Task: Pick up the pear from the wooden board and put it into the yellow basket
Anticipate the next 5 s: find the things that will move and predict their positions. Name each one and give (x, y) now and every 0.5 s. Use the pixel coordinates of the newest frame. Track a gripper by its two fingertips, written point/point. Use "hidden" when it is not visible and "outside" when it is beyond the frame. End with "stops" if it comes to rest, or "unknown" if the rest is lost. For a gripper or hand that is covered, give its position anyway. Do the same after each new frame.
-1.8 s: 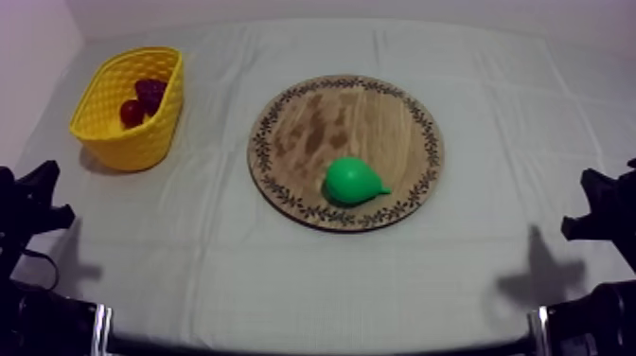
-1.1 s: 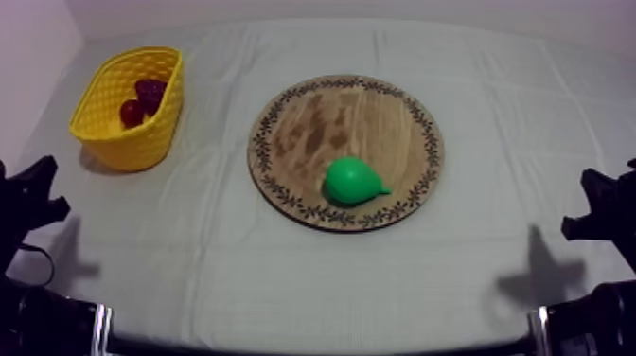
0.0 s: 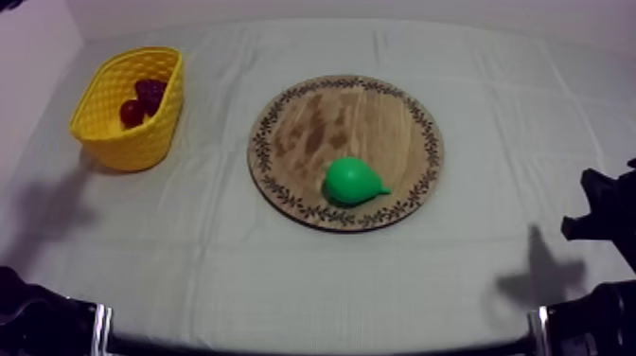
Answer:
robot's left gripper: outside outside outside (324, 89)/(324, 89) (303, 78)/(326, 124) (286, 90)/(314, 168) (307, 124)/(330, 196) (335, 141)/(356, 205) (341, 143)/(361, 201) (333, 148)/(346, 191) (342, 139)/(357, 196)

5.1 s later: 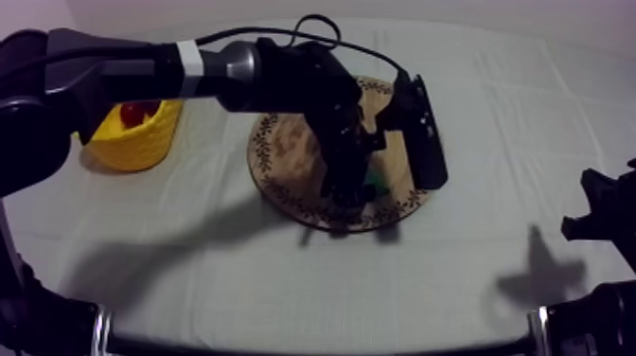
green toy pear: (354, 181) (355, 182) (339, 161) (273, 108) (166, 67) (127, 64) (133, 93) (139, 119) (142, 123) stops
robot's left gripper: (343, 141)/(357, 198) (348, 147)/(359, 189) (332, 133)/(344, 173) (257, 86)/(274, 124) (151, 55)/(176, 86) (112, 59)/(141, 77) (110, 85)/(138, 101) (104, 74)/(150, 93) (95, 53)/(134, 63) (74, 50)/(77, 50) (38, 105)/(38, 105)

